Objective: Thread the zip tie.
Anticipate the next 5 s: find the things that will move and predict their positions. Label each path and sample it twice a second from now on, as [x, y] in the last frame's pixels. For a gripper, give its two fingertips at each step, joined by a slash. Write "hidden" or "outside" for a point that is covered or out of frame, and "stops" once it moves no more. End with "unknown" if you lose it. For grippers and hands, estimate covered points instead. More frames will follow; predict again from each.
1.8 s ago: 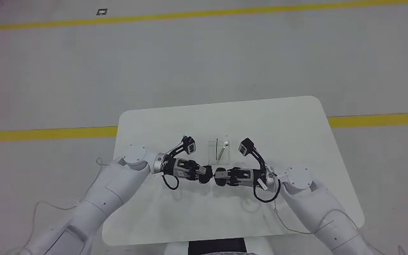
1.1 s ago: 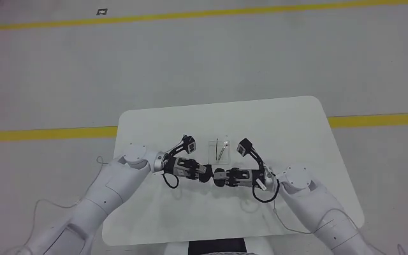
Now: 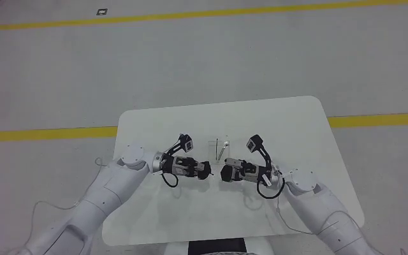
black zip tie: [207, 172] [208, 171] [198, 154] [195, 153] [193, 145] [191, 140] stops
robot's left gripper: [207, 170]/[207, 169] [208, 168]/[208, 168] [197, 151]/[197, 151] [194, 149]/[194, 149] [192, 139]/[192, 139] [190, 134]/[190, 134] stops
robot's right gripper: [223, 160]/[217, 173] [223, 160]/[217, 174] [223, 160]/[217, 174] [223, 160]/[217, 174] [223, 160]/[217, 174] [223, 160]/[217, 174] [213, 157]/[218, 166] [206, 156]/[226, 160] [199, 154]/[223, 155] [193, 149]/[220, 150] [193, 148]/[219, 148]

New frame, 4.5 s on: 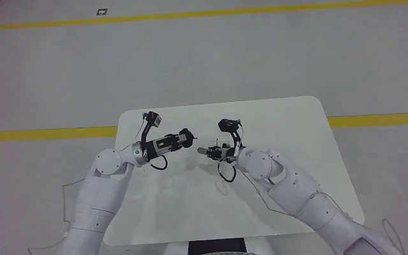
black zip tie: [217, 149] [217, 149] [217, 149] [217, 149] [217, 149] [217, 149] [217, 149] [218, 149] [217, 147] [218, 142] [218, 137]
robot's right gripper: [193, 149]/[220, 150] [193, 148]/[219, 148] [193, 148]/[219, 149] [195, 145]/[218, 146] [206, 145]/[215, 145] [210, 146]/[215, 146] [210, 148]/[215, 148] [211, 149]/[213, 149] [211, 148]/[211, 148] [213, 138]/[213, 138] [213, 133]/[214, 133]

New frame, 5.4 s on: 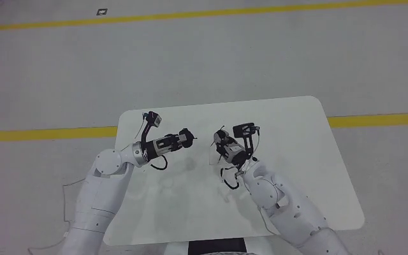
black zip tie: [217, 135] [215, 134] [214, 134] [211, 135] [211, 135] [209, 135] [206, 134] stops
robot's right gripper: [211, 134]/[211, 133] [208, 133]/[209, 132] [207, 131]/[207, 131] [204, 132]/[204, 132] [204, 132]/[204, 132] [204, 132]/[204, 132] [199, 131]/[199, 131] stops

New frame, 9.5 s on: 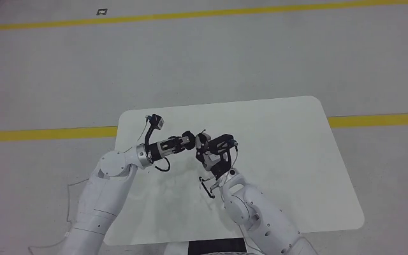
black zip tie: [193, 141] [193, 141] [193, 141] [193, 141] [193, 141] [193, 141] [193, 141] [191, 139] [187, 135] stops
black zip tie: [198, 137] [199, 138] [200, 138] [201, 137] [200, 137] [199, 137] [201, 136] [200, 134] [195, 127] [193, 126] [192, 125]
robot's left gripper: [193, 137]/[193, 136] [193, 137]/[193, 136] [193, 137]/[193, 136] [193, 137]/[193, 136] [193, 137]/[193, 136] [193, 137]/[193, 136] [193, 137]/[193, 136] [193, 137]/[193, 136] [186, 130]/[186, 129] stops
robot's right gripper: [192, 135]/[193, 134] [192, 135]/[198, 133] [190, 135]/[205, 130] [196, 132]/[196, 132] [196, 133]/[197, 133] [194, 135]/[194, 134] [193, 137]/[211, 130] [188, 152]/[220, 137] [193, 157]/[226, 134] [192, 156]/[228, 132] [192, 154]/[227, 131]

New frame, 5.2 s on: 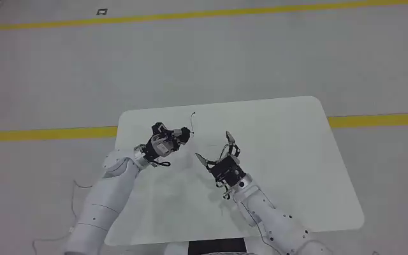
robot's right gripper: [190, 155]/[225, 131] [189, 156]/[223, 131] [189, 156]/[223, 131] [184, 159]/[218, 132] [183, 148]/[201, 133] [187, 141]/[194, 135] [187, 139]/[193, 134] [187, 138]/[194, 132] [191, 134]/[192, 134] [194, 134]/[194, 134] [196, 134]/[197, 133]

